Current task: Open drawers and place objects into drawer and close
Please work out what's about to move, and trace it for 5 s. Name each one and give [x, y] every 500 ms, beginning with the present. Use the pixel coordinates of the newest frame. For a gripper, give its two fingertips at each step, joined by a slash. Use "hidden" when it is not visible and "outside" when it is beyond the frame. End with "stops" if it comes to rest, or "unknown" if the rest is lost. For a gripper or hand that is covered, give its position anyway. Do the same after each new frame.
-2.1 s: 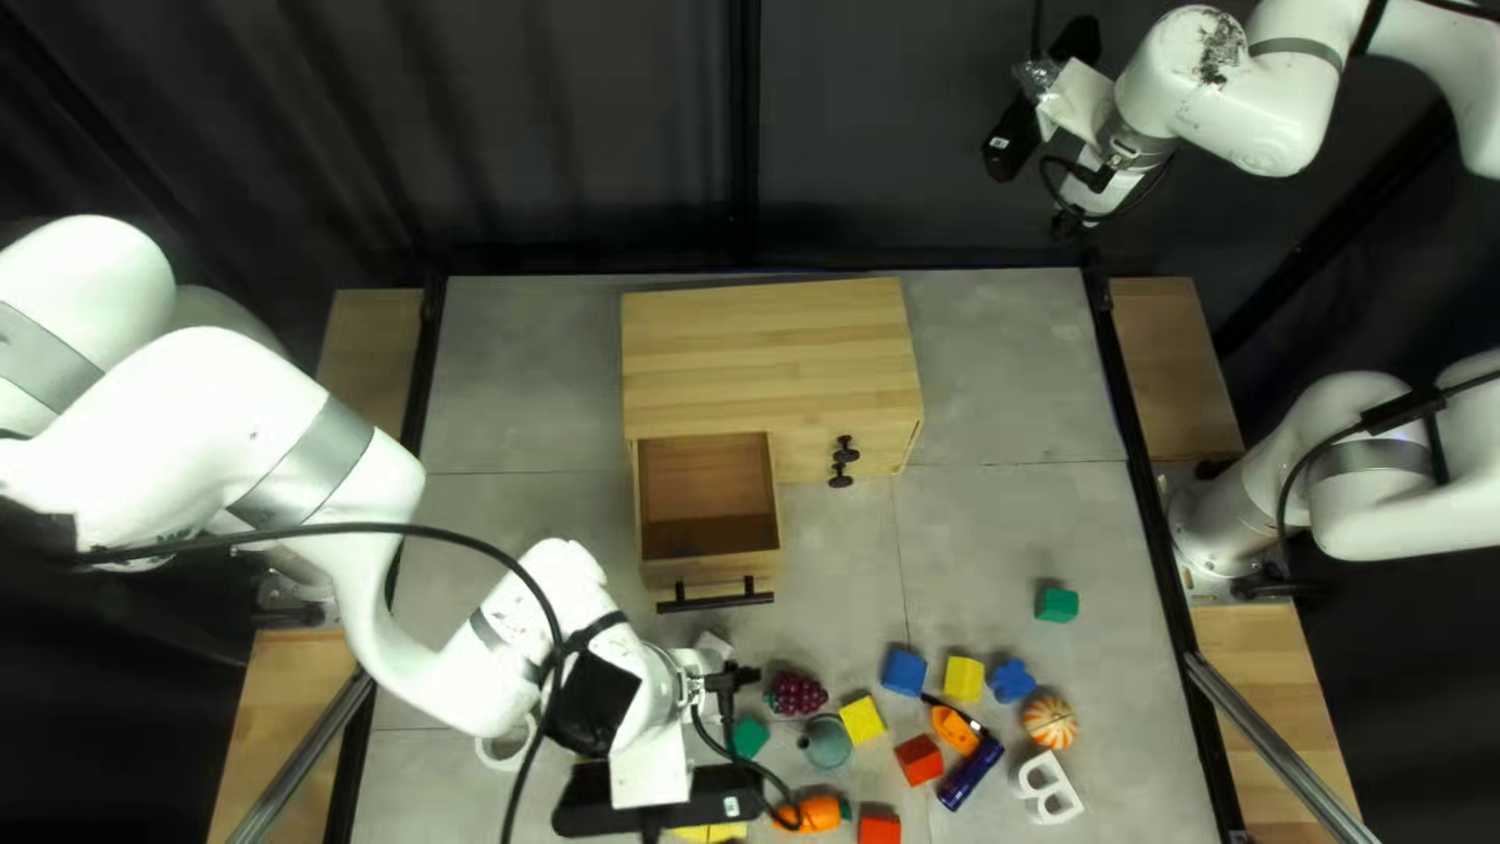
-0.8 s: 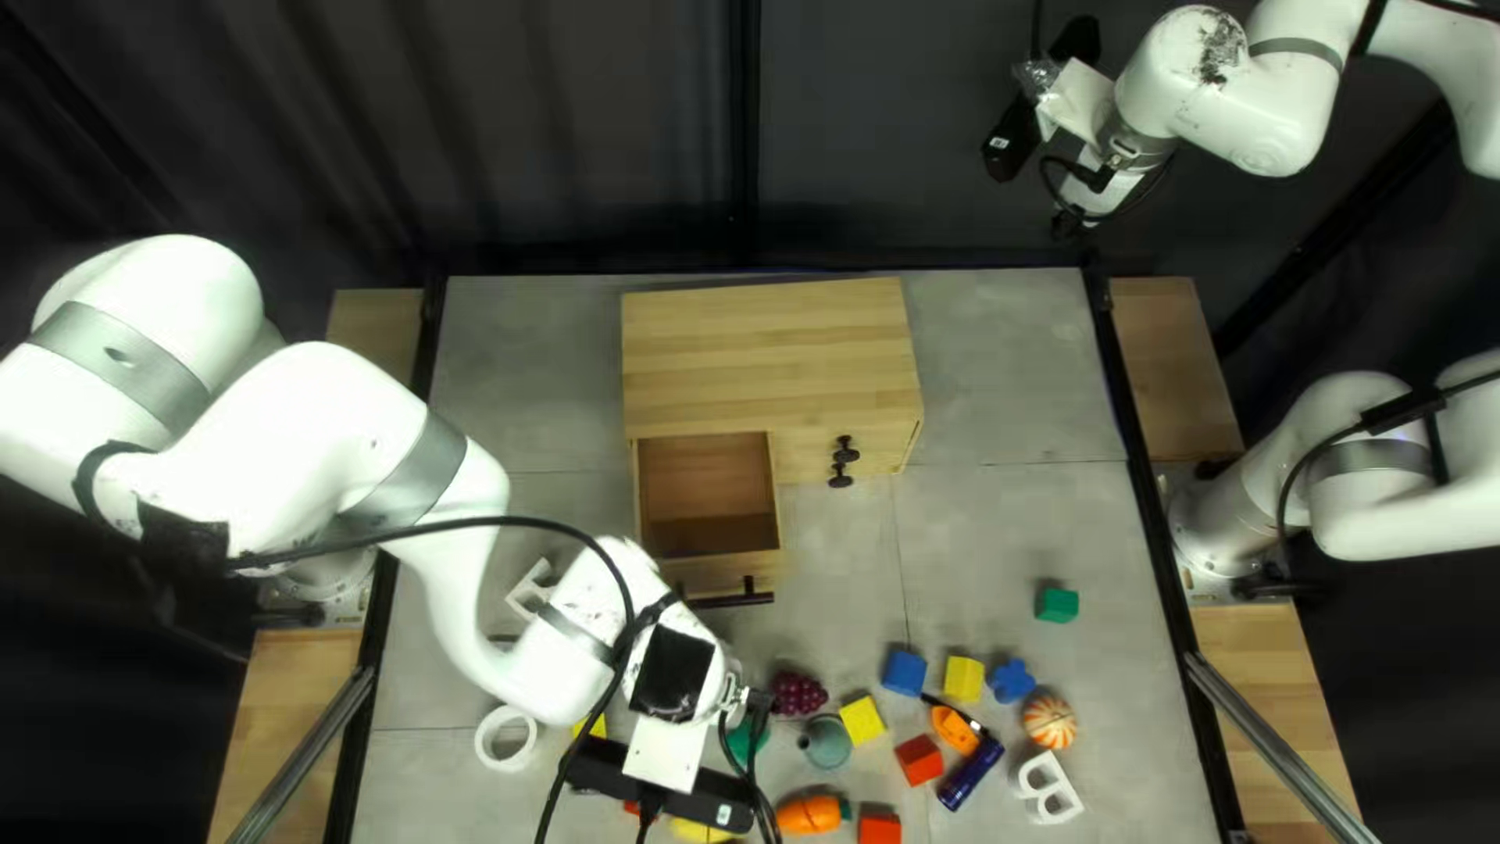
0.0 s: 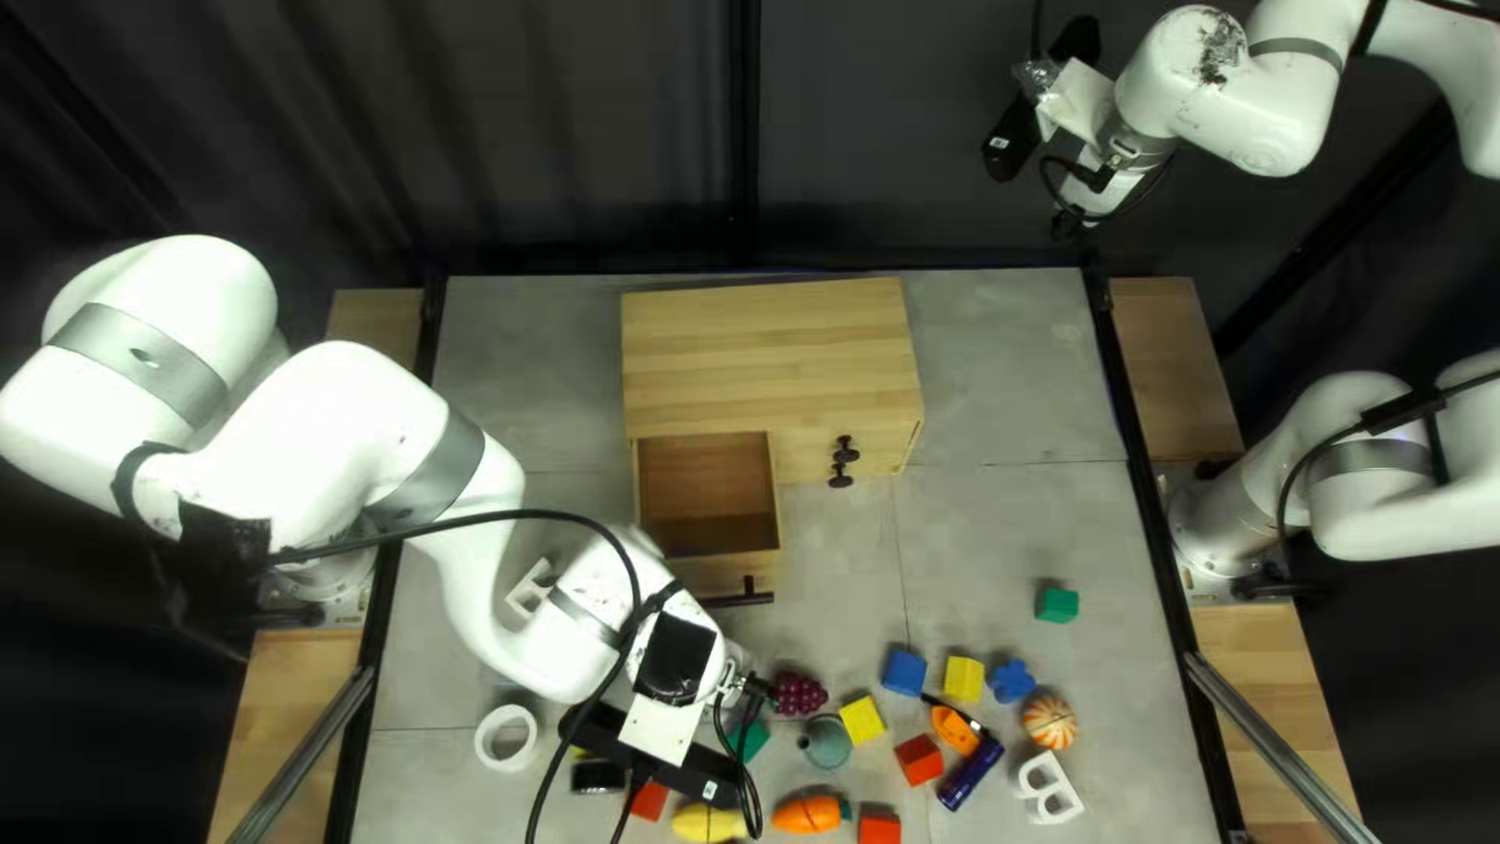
left gripper: [668, 640]/[748, 670] [673, 637]/[749, 669] [688, 640]/[739, 662] [685, 639]/[725, 655] [694, 644]/[737, 657] [708, 601]/[752, 602] [705, 506]/[760, 484] [681, 536]/[758, 495] [659, 634]/[736, 583] [668, 703]/[738, 633] [686, 705]/[745, 628]

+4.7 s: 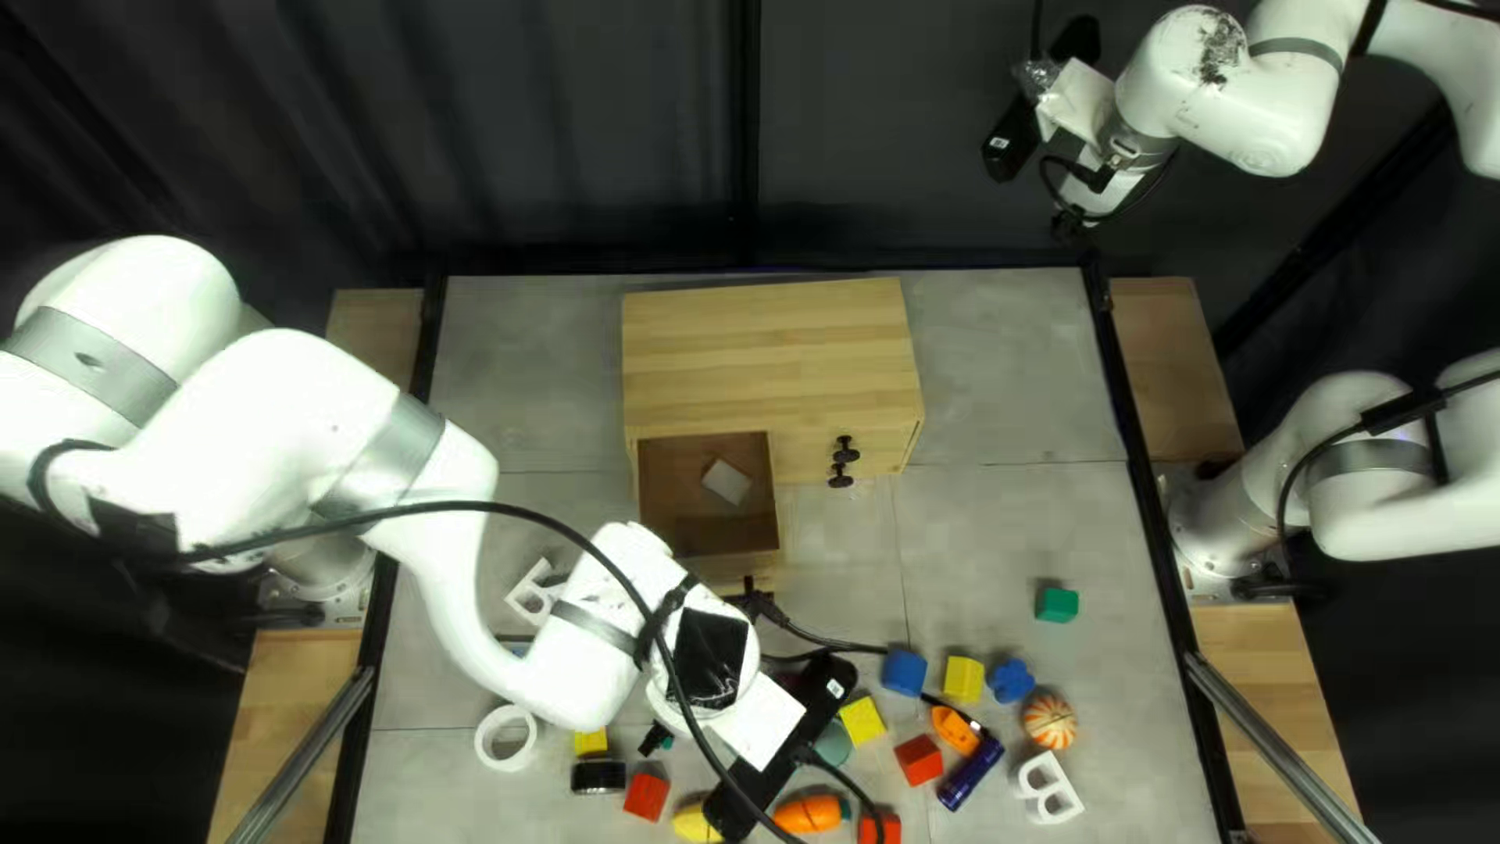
left gripper: [677, 701]/[743, 626] [693, 708]/[747, 630] [697, 702]/[742, 623] [687, 710]/[728, 629] [665, 730]/[710, 647] [658, 739]/[703, 657] [652, 755]/[691, 670] [656, 745]/[679, 696] [641, 680]/[666, 630] [626, 616]/[652, 564] [661, 552]/[691, 479]

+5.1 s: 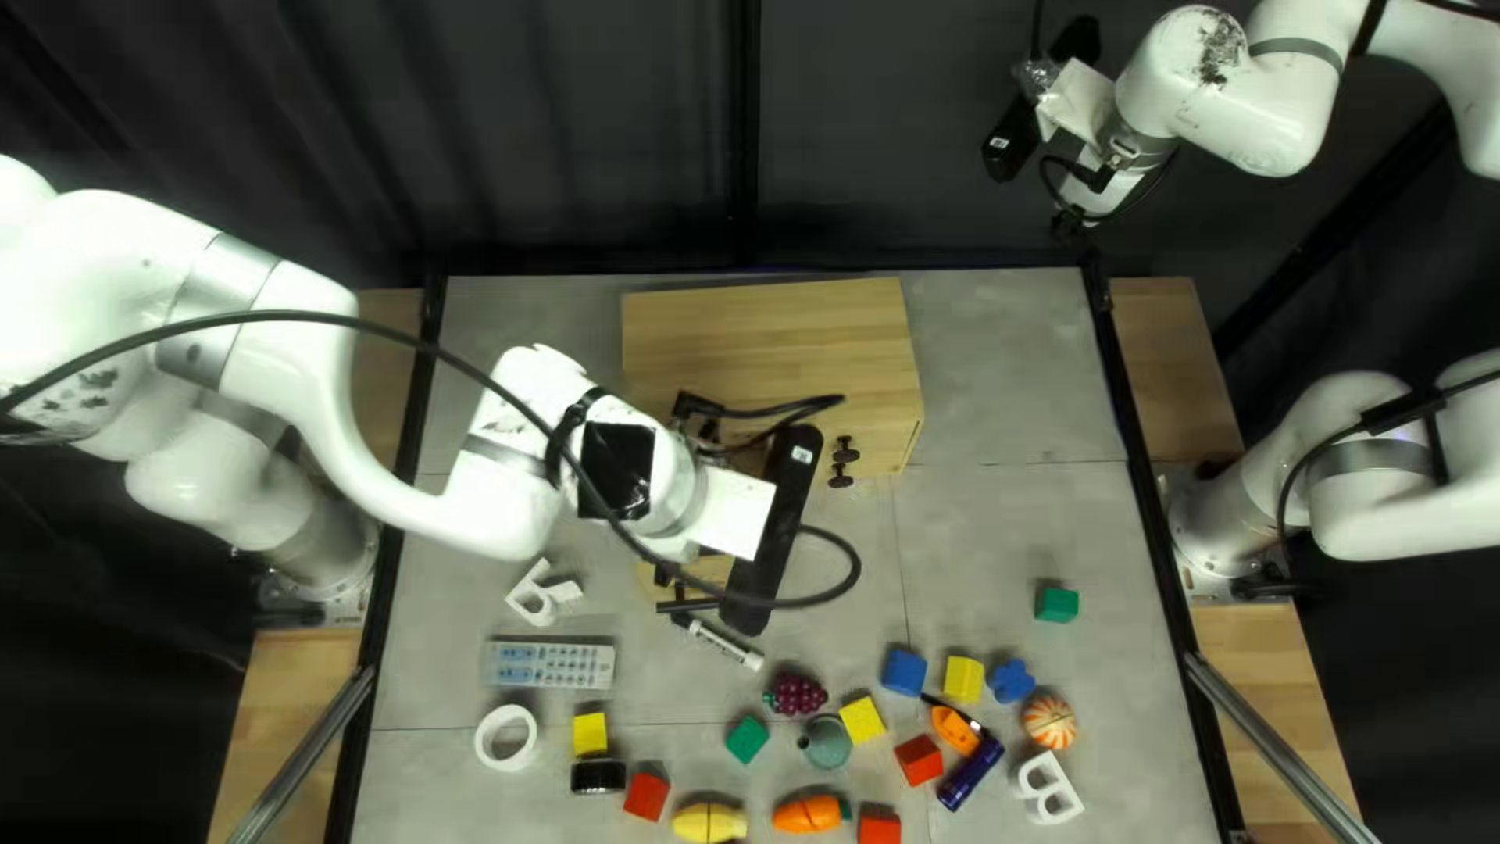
left gripper: [673, 537]/[703, 457] [644, 603]/[677, 519] [634, 683]/[669, 598] [624, 762]/[660, 676] [619, 825]/[656, 739] [628, 835]/[666, 750] [630, 832]/[668, 753] [634, 801]/[656, 756] [641, 737]/[660, 698] [649, 665]/[667, 625] [656, 593]/[675, 551]

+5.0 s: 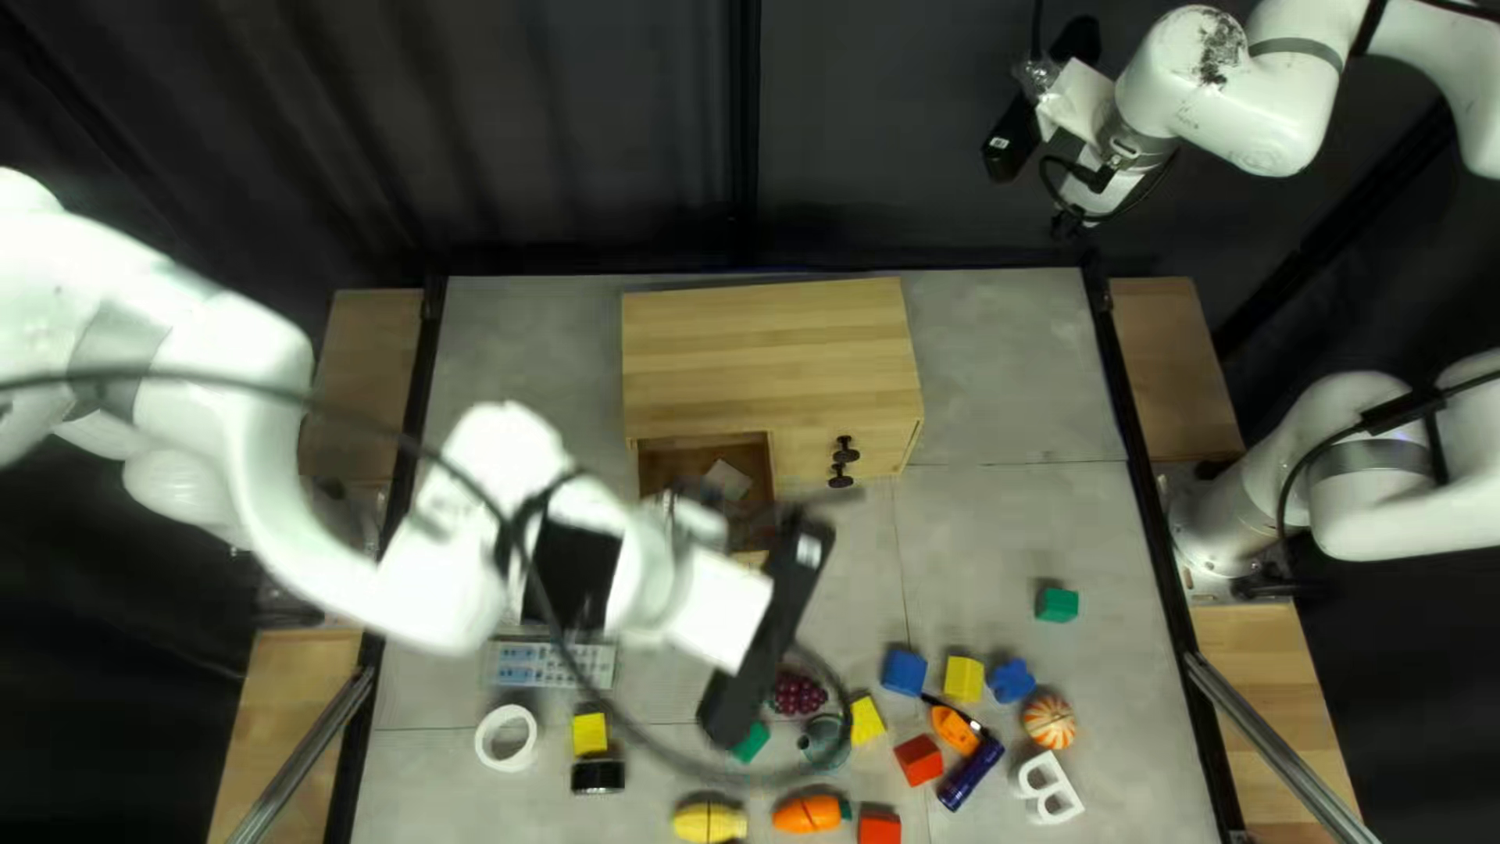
left gripper: [656, 593]/[675, 551] [678, 521]/[704, 447] [671, 539]/[703, 457] [657, 677]/[693, 593] [668, 755]/[703, 672] [686, 812]/[717, 729] [694, 831]/[715, 770] [700, 840]/[709, 803] [686, 805]/[693, 768] [667, 632]/[669, 593] [700, 528]/[693, 451]

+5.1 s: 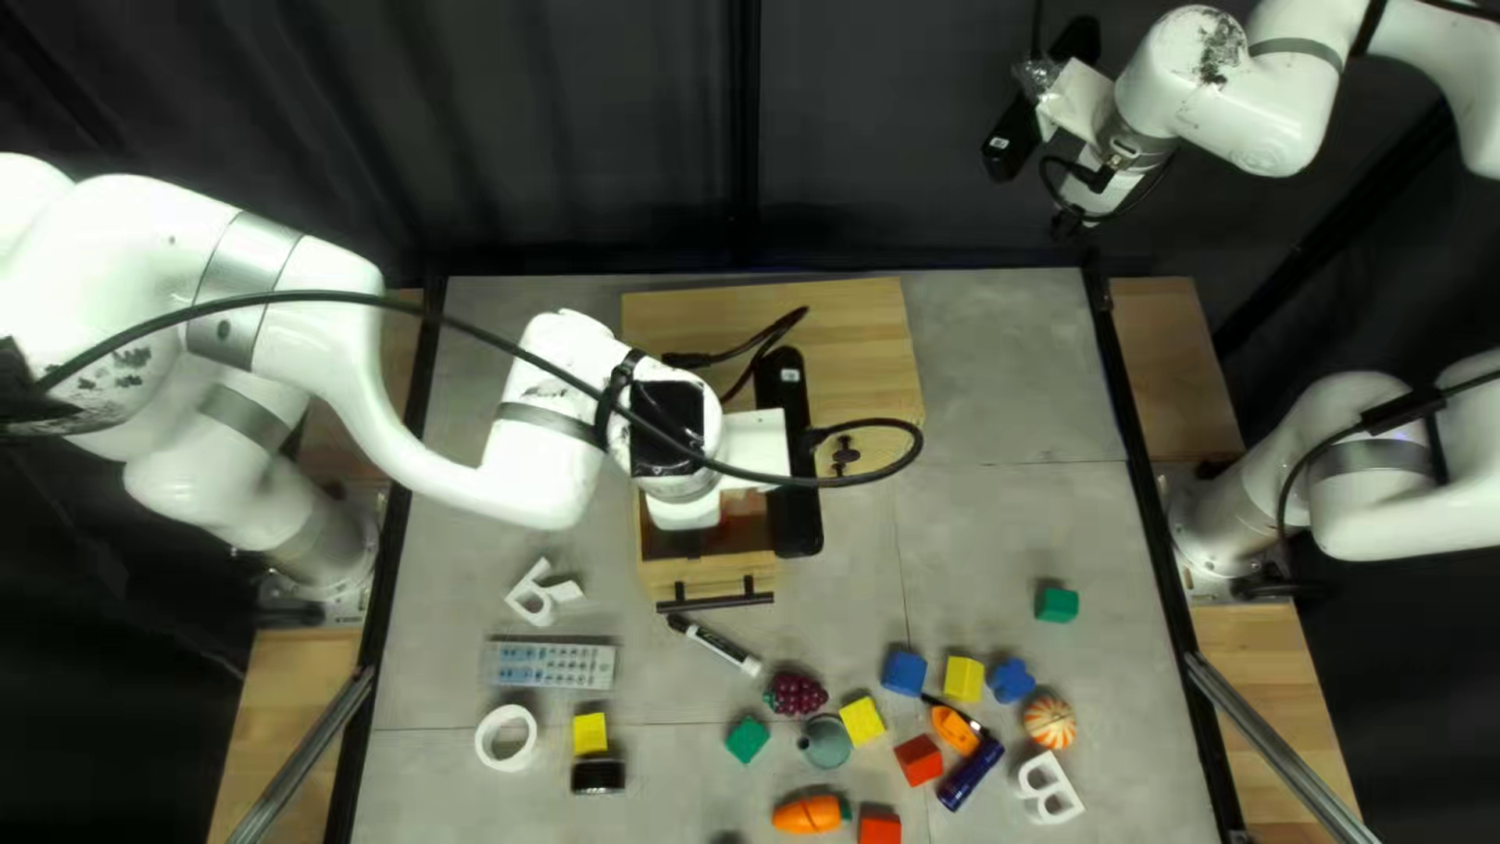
left gripper: [708, 516]/[698, 431] [681, 664]/[687, 576] [664, 837]/[702, 771] [679, 842]/[734, 815] [707, 842]/[751, 825] [714, 839]/[741, 830] [708, 768]/[729, 730] [712, 558]/[712, 513] [706, 589]/[707, 524] [697, 714]/[706, 623] [700, 785]/[729, 699]

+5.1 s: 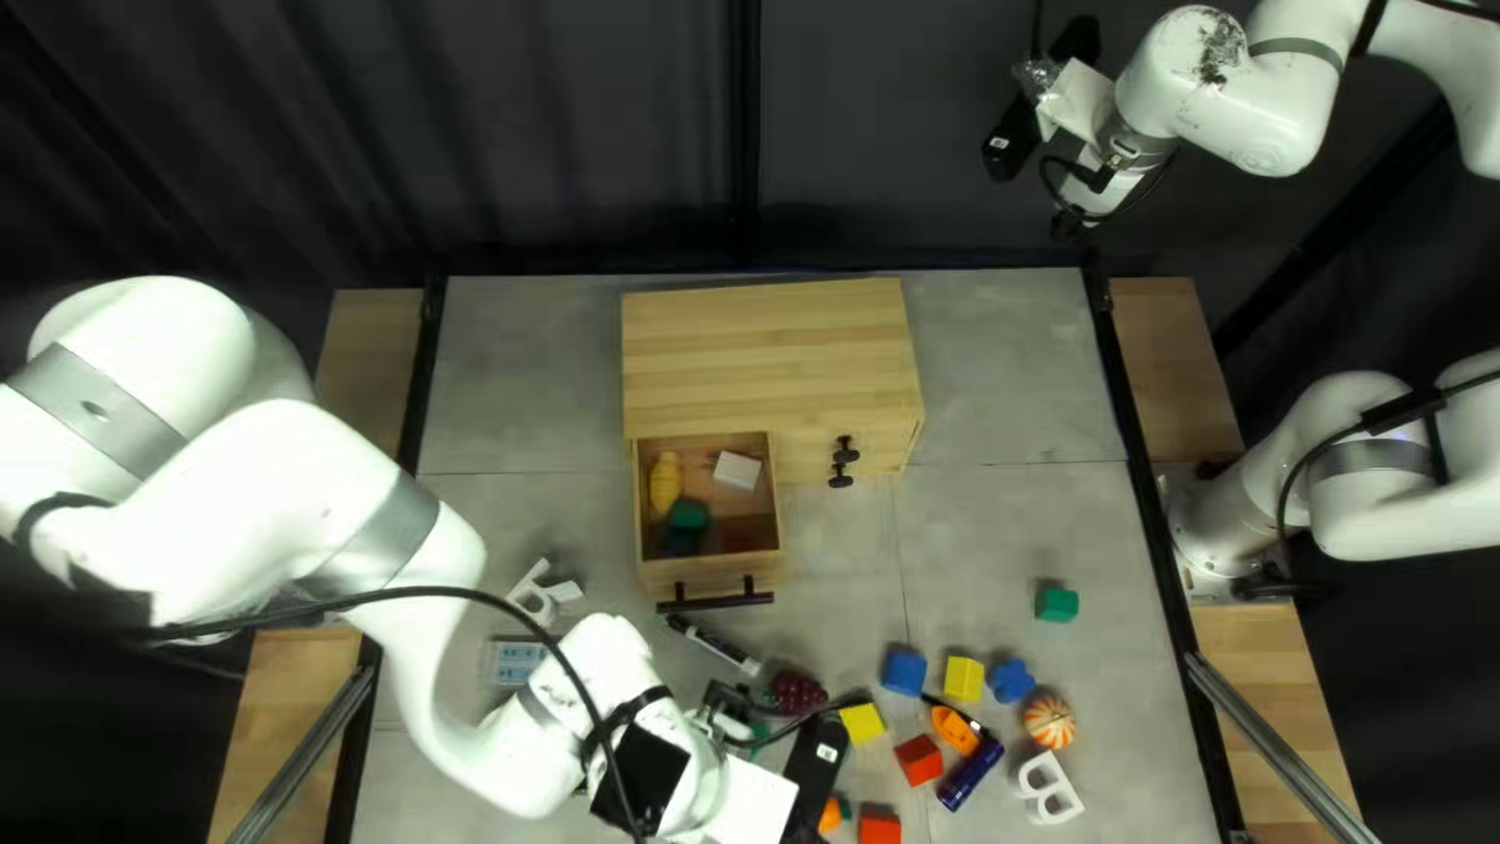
green cube: [748, 738] hidden hidden hidden hidden hidden hidden [745, 504] stops
left gripper: [701, 795]/[734, 710] [713, 780]/[749, 696] [725, 770]/[761, 701] [726, 722]/[754, 665] [721, 648]/[741, 598] [721, 562]/[734, 505] [709, 539]/[718, 452] [643, 681]/[672, 593] [607, 763]/[641, 676] [601, 771]/[625, 684] [594, 779]/[610, 693]

